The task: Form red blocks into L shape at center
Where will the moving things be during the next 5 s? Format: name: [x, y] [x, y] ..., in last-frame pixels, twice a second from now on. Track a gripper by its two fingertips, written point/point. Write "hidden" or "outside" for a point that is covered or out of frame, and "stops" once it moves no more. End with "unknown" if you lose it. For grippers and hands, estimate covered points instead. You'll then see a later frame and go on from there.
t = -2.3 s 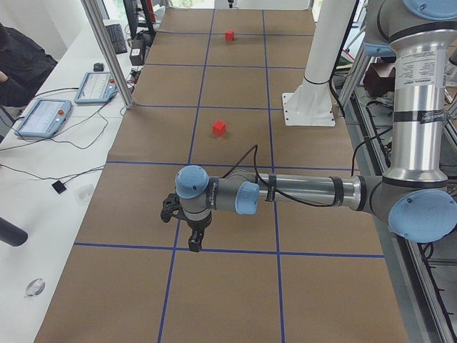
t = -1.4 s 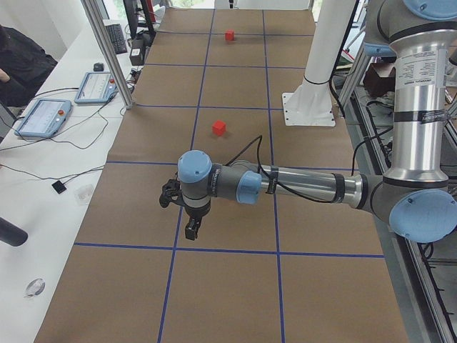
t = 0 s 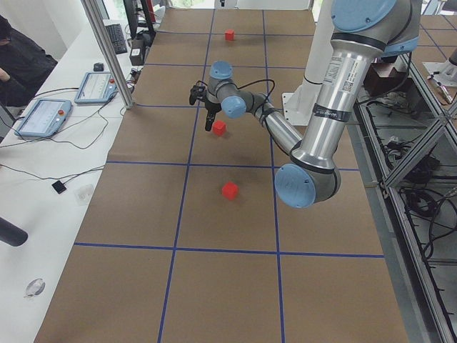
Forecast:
red cube: [219, 128] [219, 128] [219, 128] [219, 128] [219, 128] [219, 128] [219, 128] [219, 127] [216, 118] [213, 107] [212, 102]
robot's left gripper: [207, 130]/[211, 116] [215, 123]/[220, 110] [217, 126]/[222, 113] [216, 129]/[221, 117] [215, 131]/[220, 119] [217, 132]/[222, 120] [218, 133]/[223, 121] [217, 130]/[220, 122] [214, 117]/[217, 110] [210, 105]/[211, 98] [211, 105]/[212, 99]

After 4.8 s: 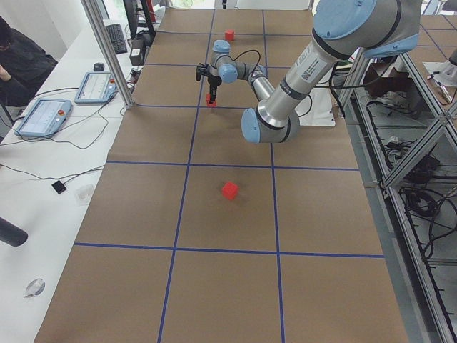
red cube: [229, 35] [229, 35] [229, 35] [229, 35] [229, 35] [229, 35] [229, 35] [229, 35] [229, 35] [227, 37] [221, 40]
robot's left gripper: [211, 104]/[211, 97] [212, 106]/[212, 100] [212, 107]/[212, 98] [207, 99]/[208, 88] [203, 102]/[204, 90] [203, 106]/[203, 94] [202, 108]/[202, 95] [202, 108]/[202, 95] [201, 108]/[201, 95] [201, 107]/[200, 95] [195, 116]/[196, 103]
robot's right gripper: [225, 9]/[224, 5] [225, 9]/[224, 5] [225, 9]/[224, 5] [226, 11]/[225, 7] [230, 19]/[230, 15] [229, 28]/[231, 24] [230, 32]/[232, 27] [230, 35]/[232, 30] [230, 36]/[232, 31] [228, 37]/[230, 33] [222, 36]/[223, 33]

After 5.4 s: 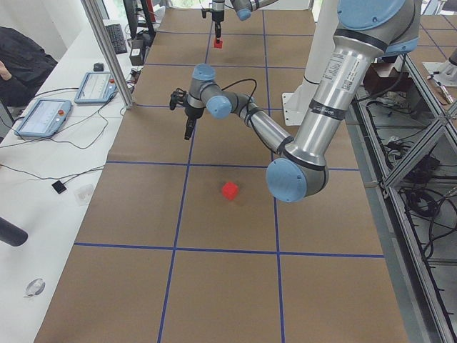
red cube: [218, 43] [225, 62] [232, 81] [234, 94] [230, 100] [226, 105] [224, 105] stops
robot's left gripper: [187, 139]/[190, 126] [179, 160]/[185, 146] [179, 163]/[185, 149] [180, 166]/[185, 152] [181, 167]/[186, 153] [181, 168]/[186, 154] [181, 168]/[186, 154] stops
robot's right gripper: [219, 44]/[218, 41] [225, 68]/[223, 65] [235, 85]/[233, 80] [234, 100]/[233, 94] [229, 105]/[229, 100] [225, 105]/[225, 100] [222, 106]/[223, 101] [221, 106]/[221, 101] [220, 107]/[221, 101] [219, 106]/[220, 98] [214, 102]/[216, 93]

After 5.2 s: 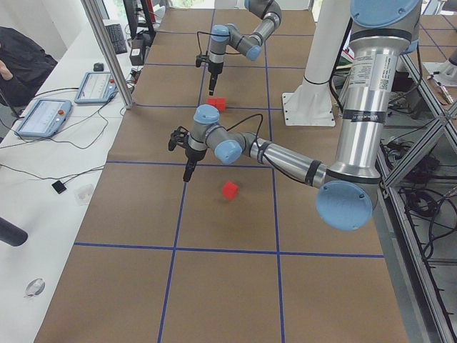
red cube: [230, 190] [230, 190] [230, 190] [230, 190] [230, 190] [230, 190] [230, 190] [230, 190] [230, 190] [230, 190] [220, 172]
robot's left gripper: [185, 180]/[191, 164] [199, 192]/[204, 175] [216, 184]/[223, 169] [222, 188]/[231, 173] [223, 189]/[231, 175] [223, 192]/[231, 177] [221, 195]/[230, 180] [221, 195]/[230, 181] [223, 196]/[231, 182] [225, 194]/[230, 185] [223, 180]/[227, 171]
robot's right gripper: [211, 96]/[213, 88] [204, 78]/[206, 71] [202, 67]/[202, 59] stops

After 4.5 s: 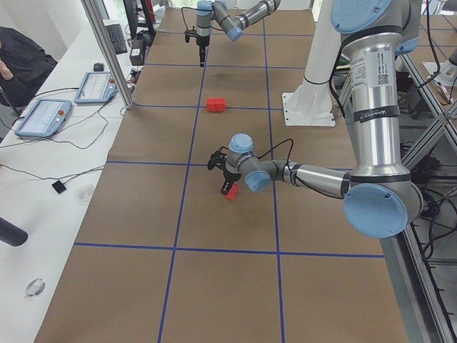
red cube: [230, 190] [219, 172] [209, 153] [204, 137] [202, 121] [208, 115] [214, 109] [213, 108] stops
robot's left gripper: [225, 194]/[230, 184] [222, 179]/[226, 170] [206, 159]/[205, 150] [202, 139]/[194, 133] [207, 126]/[198, 122] [217, 117]/[208, 115] [221, 111]/[212, 111] [219, 112]/[210, 112] [212, 112]/[203, 112] [213, 112]/[204, 112] [216, 113]/[207, 113]
robot's right gripper: [202, 67]/[202, 59] [202, 67]/[202, 59] [201, 66]/[201, 58] [201, 64]/[201, 56] [204, 62]/[204, 54] [214, 63]/[212, 56] [221, 72]/[218, 65] [219, 64]/[216, 56] stops

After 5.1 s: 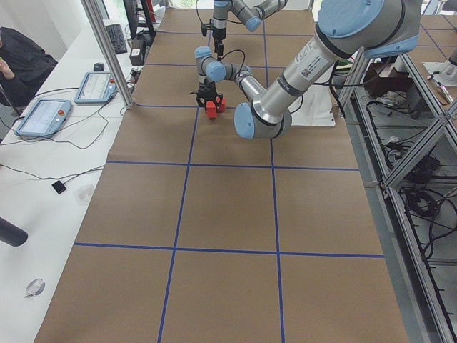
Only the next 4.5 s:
robot's left gripper: [216, 113]/[207, 113] [216, 112]/[207, 113] [216, 112]/[207, 112] [216, 111]/[207, 111] [216, 111]/[207, 111] [216, 111]/[207, 111] [217, 110]/[208, 110] [220, 107]/[205, 108] [215, 106]/[199, 106] [207, 116]/[193, 110]

